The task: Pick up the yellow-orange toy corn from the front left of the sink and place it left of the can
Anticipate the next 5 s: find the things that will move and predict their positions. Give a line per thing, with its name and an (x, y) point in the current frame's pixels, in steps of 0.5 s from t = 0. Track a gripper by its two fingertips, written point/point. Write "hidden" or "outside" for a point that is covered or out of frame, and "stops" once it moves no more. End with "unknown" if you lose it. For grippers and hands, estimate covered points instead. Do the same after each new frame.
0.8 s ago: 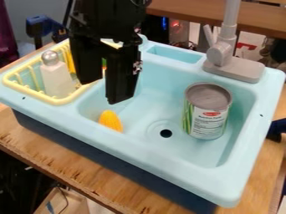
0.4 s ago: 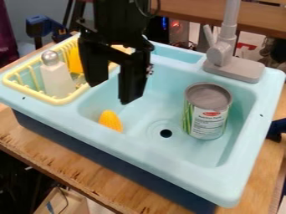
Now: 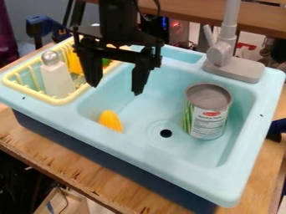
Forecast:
yellow-orange toy corn: (111, 124) (111, 124) (111, 124) (111, 124) (111, 124) (110, 124) (110, 120) (116, 92) (133, 74) (148, 90) (165, 101)
black robot gripper: (94, 87)/(137, 95) (98, 102)/(139, 103) (97, 111)/(138, 106) (96, 122)/(133, 115) (98, 131)/(133, 126) (101, 128)/(125, 124) (101, 122)/(122, 119) (105, 90)/(126, 92) (120, 69)/(139, 75) (138, 86)/(153, 92) (154, 96)/(170, 103)

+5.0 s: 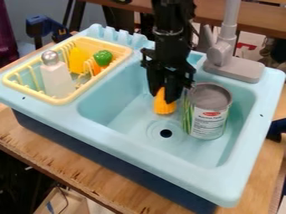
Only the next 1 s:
black robot gripper: (154, 96)/(170, 103) (135, 78)/(156, 88) (116, 60)/(141, 72)

